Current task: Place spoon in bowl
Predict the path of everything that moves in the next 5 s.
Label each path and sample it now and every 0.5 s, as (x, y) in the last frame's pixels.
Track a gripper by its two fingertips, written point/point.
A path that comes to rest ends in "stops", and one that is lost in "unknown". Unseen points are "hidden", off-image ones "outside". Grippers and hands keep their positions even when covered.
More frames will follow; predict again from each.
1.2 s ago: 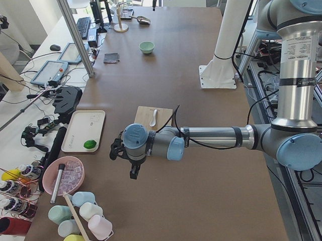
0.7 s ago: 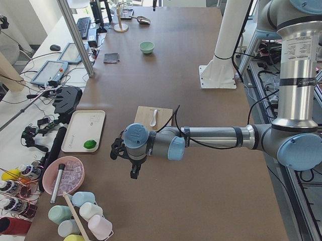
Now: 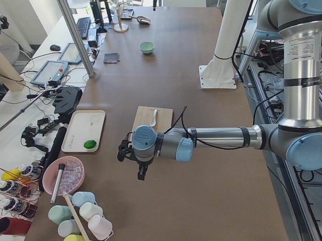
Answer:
green bowl: (146, 47) (146, 47) (146, 47) (146, 47) (146, 47) (146, 48) (146, 51) (150, 58) (158, 68) (166, 74) (166, 77)
left gripper: (141, 180)/(141, 178) (139, 174)/(139, 172) (137, 169)/(137, 167) (135, 163)/(135, 161) (134, 161)/(135, 159) (134, 157)/(134, 155) (133, 133)/(135, 132) (135, 115)/(138, 115) (140, 108)/(144, 108) (144, 113)/(148, 114) (147, 114)/(151, 116)
right gripper: (154, 11)/(155, 11) (153, 19)/(154, 19) (152, 28)/(152, 27) (150, 36)/(151, 35) (149, 41)/(149, 39) (147, 46)/(147, 44) (147, 49)/(147, 47) (151, 55)/(151, 54) (159, 65)/(159, 63) (166, 72)/(166, 70) (166, 74)/(166, 73)

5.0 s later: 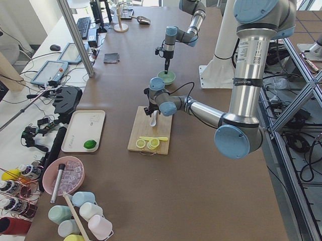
white spoon: (153, 119) (156, 118) (158, 118) (160, 113) (163, 96) (166, 79) (166, 73) (164, 76) stops
left gripper: (147, 114)/(151, 116) (150, 114)/(153, 115) (152, 113)/(155, 114) (154, 108)/(157, 109) (157, 93)/(159, 94) (160, 79)/(162, 79) (158, 76)/(159, 76) (152, 82)/(153, 82) (147, 108)/(149, 108) (143, 136)/(145, 135) (139, 163)/(141, 162)
right gripper: (166, 74)/(166, 73) (164, 71)/(164, 69) (162, 68)/(162, 66) (160, 63)/(160, 61) (156, 52)/(157, 50) (153, 41)/(153, 40) (152, 35)/(153, 34) (154, 31)/(154, 30) (156, 25)/(156, 24) (158, 18)/(159, 17) (160, 11)/(161, 11)

